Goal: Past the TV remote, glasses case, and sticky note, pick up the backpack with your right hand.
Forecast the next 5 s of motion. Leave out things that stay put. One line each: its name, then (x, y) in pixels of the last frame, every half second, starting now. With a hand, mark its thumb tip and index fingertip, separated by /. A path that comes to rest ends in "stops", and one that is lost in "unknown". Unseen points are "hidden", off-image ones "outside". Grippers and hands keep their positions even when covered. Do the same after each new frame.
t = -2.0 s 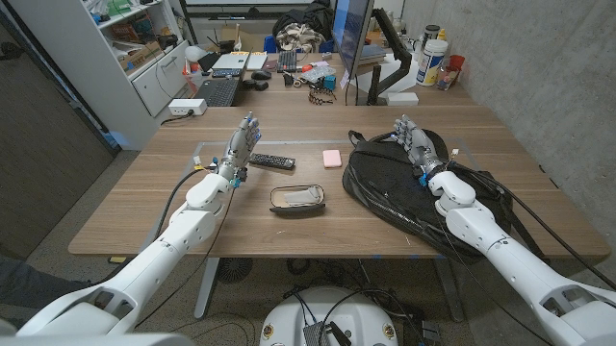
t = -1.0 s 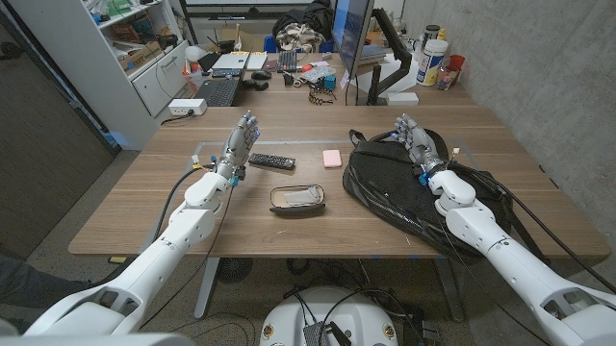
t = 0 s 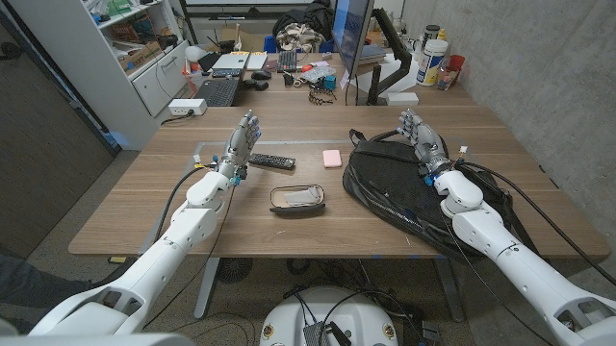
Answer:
right robot hand: (401, 115)/(409, 110) (399, 111)/(405, 106) (397, 106)/(401, 100) (393, 103)/(398, 95) (391, 101)/(395, 94) (388, 100)/(390, 93) (385, 99)/(385, 92) (383, 97)/(382, 87) (380, 95)/(379, 84) (378, 93)/(375, 83) (376, 95)/(373, 82)

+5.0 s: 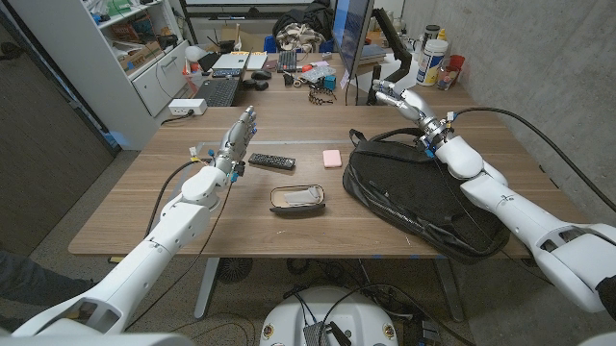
right robot hand: (376, 95)/(373, 82) (373, 98)/(372, 81) (370, 103)/(367, 82) (367, 109)/(361, 85) (365, 115)/(357, 88) (364, 121)/(354, 94) (364, 129)/(351, 102) (364, 136)/(348, 108) (364, 142)/(346, 113) (363, 146)/(343, 118) (362, 150)/(341, 122)

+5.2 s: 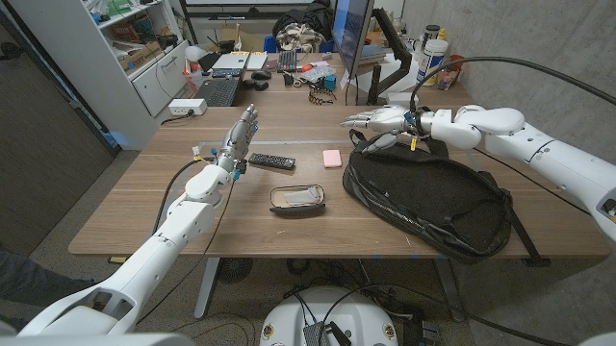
right robot hand: (362, 152)/(341, 124) (362, 156)/(341, 130) (364, 160)/(343, 136) (365, 164)/(346, 141) (365, 167)/(348, 146) (366, 169)/(350, 151) (367, 166)/(352, 156) (368, 164)/(353, 157) (368, 159)/(355, 152) (371, 149)/(358, 141) (375, 140)/(362, 130)

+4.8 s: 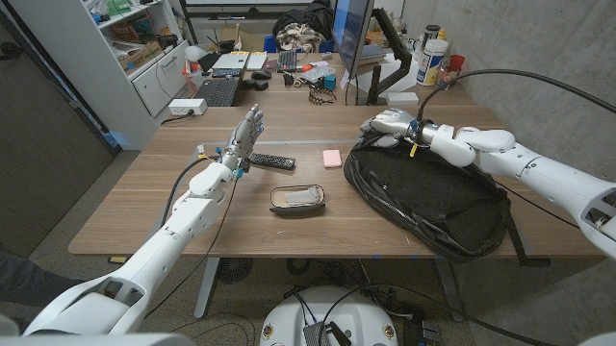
black backpack: (426, 190) (425, 185) (424, 181) (423, 177) (420, 171) (416, 164) (410, 154) (403, 142) (399, 127) (396, 111) (398, 98)
left robot hand: (261, 112)/(257, 105) (263, 110)/(259, 102) (264, 106)/(260, 98) (265, 102)/(260, 95) stops
right robot hand: (373, 144)/(361, 134) (377, 134)/(364, 125) (381, 124)/(367, 115) (385, 115)/(371, 105) (389, 105)/(374, 94) (391, 95)/(377, 83) (394, 83)/(378, 70) (398, 69)/(384, 53) (406, 53)/(392, 36) (416, 37)/(402, 21) (429, 23)/(413, 11)

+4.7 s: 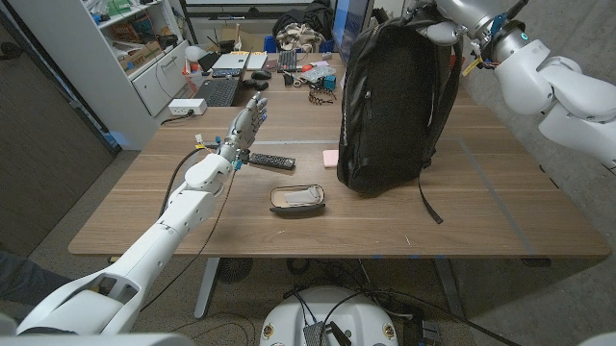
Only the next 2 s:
black backpack: (396, 105) (400, 93) (405, 81) (409, 72) (412, 65)
right robot hand: (420, 31)/(405, 15) (435, 17)/(419, 8) (451, 4)/(432, 1) outside outside

